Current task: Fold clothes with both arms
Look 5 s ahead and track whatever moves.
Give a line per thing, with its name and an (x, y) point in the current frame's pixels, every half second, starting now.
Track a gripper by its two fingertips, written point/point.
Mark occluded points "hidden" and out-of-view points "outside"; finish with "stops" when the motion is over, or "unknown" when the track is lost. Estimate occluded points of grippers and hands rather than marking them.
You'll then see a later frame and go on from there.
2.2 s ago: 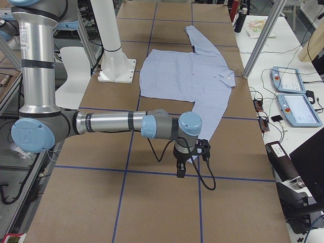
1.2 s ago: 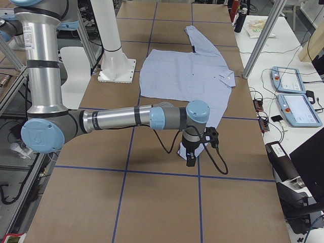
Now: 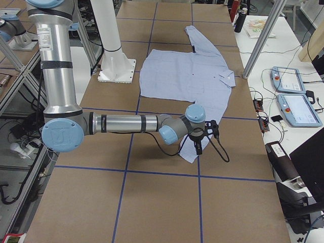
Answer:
light blue shirt: (190, 84) (190, 84) (190, 84) (190, 84) (190, 84) (190, 83) (190, 82) (190, 81) (189, 79) (188, 77) (188, 76)
robot's right gripper: (195, 137)/(199, 151) (190, 141)/(191, 156) (184, 143)/(183, 157) (183, 147)/(181, 158) (182, 147)/(181, 157) (182, 150)/(182, 153) (186, 142)/(186, 142) (201, 115)/(201, 116) (208, 87)/(208, 87) (210, 67)/(210, 67) (206, 59)/(206, 59)

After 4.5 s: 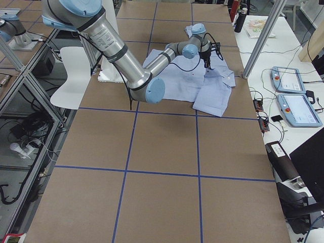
robot's left gripper: outside outside outside outside outside (194, 1)/(191, 6) (190, 10)/(189, 14) (186, 19)/(187, 22) (187, 23)/(188, 25) (188, 26)/(189, 28) (187, 28)/(188, 29)
robot's right gripper: (210, 66)/(210, 66) (205, 59)/(205, 59) (201, 55)/(201, 55) (201, 46)/(201, 48) (206, 42)/(205, 50) (212, 55)/(211, 64) (212, 70)/(214, 80) (209, 81)/(211, 92) stops

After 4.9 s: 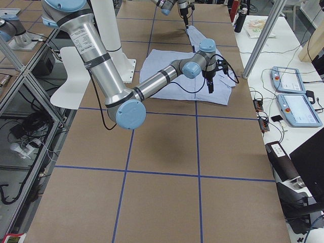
robot's left gripper: (187, 27)/(188, 29) (187, 29)/(187, 29) (187, 28)/(187, 28) (196, 29)/(196, 29) (203, 40)/(203, 40) (205, 53)/(205, 53) (203, 62)/(203, 62) (198, 71)/(198, 71) (195, 71)/(198, 75) (187, 61)/(188, 67) (176, 45)/(175, 49)
robot's right gripper: (208, 82)/(210, 93) (208, 82)/(210, 92) (208, 81)/(210, 92) (208, 80)/(210, 91) (208, 80)/(210, 91) (208, 79)/(210, 90) (208, 78)/(209, 89) (207, 78)/(209, 89) (206, 78)/(207, 89) (197, 71)/(197, 81) (173, 68)/(171, 78)

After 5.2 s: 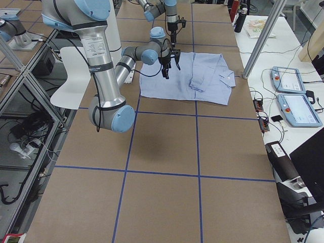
robot's left gripper: (173, 41)/(171, 45) (163, 43)/(162, 46) (158, 45)/(157, 49) (156, 47)/(155, 51) (155, 50)/(155, 53) (155, 51)/(154, 53) (154, 52)/(154, 52) (154, 52)/(154, 52) (154, 51)/(154, 51) stops
robot's right gripper: (165, 69)/(163, 79) (156, 73)/(154, 83) (154, 78)/(152, 88) (154, 78)/(152, 88) (154, 78)/(152, 88) (154, 78)/(152, 88) (154, 78)/(152, 89) (153, 82)/(150, 92) (149, 88)/(146, 97) (146, 89)/(143, 95) (144, 91)/(142, 96)

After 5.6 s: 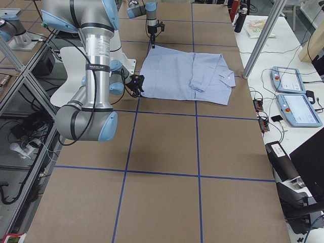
light blue shirt: (185, 76) (185, 76) (185, 75) (183, 73) (176, 71) (173, 70) (179, 74) (183, 76) stops
robot's left gripper: (154, 49)/(154, 49) (154, 48)/(154, 49) (154, 48)/(154, 49) (152, 45)/(152, 45) (140, 33)/(140, 33) (143, 35)/(143, 35) (171, 36)/(171, 36) (184, 35)/(184, 35) (190, 41)/(190, 41) (194, 49)/(194, 49) (195, 50)/(196, 50)
robot's right gripper: (143, 92)/(142, 97) (143, 93)/(142, 96) (143, 93)/(143, 93) (140, 84)/(140, 84) (128, 65)/(128, 65) (138, 67)/(138, 68) (166, 72)/(166, 72) (177, 71)/(177, 71) (185, 75)/(185, 75) (193, 85)/(193, 85) (196, 88)/(196, 88)

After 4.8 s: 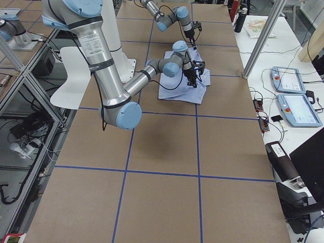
robot's left gripper: (195, 49)/(195, 49) (196, 50)/(196, 50) (195, 50)/(195, 51) (195, 50)/(195, 50) (195, 49)/(195, 50) (195, 44)/(195, 48) (187, 42)/(186, 45) (172, 47)/(171, 50) (168, 49)/(167, 53) stops
robot's right gripper: (195, 87)/(195, 87) (196, 91)/(196, 91) (197, 92)/(197, 92) (197, 92)/(197, 93) (197, 93)/(197, 94) (199, 86)/(198, 93) stops

